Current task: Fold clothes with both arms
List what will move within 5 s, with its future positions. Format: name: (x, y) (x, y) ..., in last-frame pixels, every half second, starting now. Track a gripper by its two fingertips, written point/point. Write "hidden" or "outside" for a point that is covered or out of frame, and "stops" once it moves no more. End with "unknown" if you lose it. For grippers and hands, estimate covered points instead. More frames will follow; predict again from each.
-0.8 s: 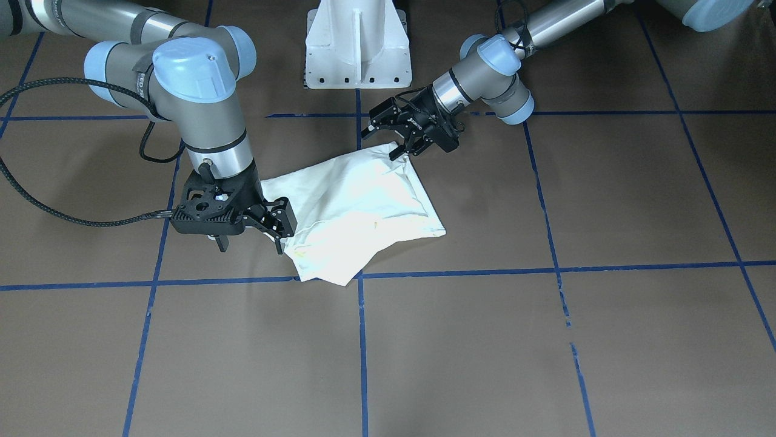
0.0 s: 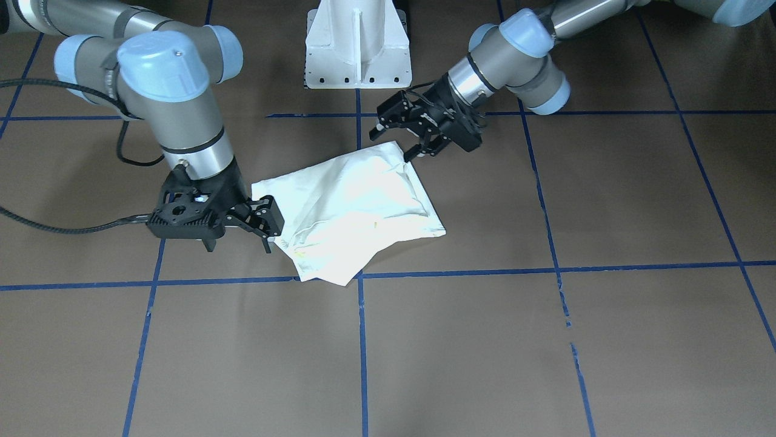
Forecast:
robot's left gripper: (403, 160)/(371, 139) (478, 185)/(436, 166) (668, 214)/(610, 192) outside outside outside outside outside stops
robot's right gripper: (268, 249)/(215, 248) (164, 249)/(106, 253) outside outside outside outside stops

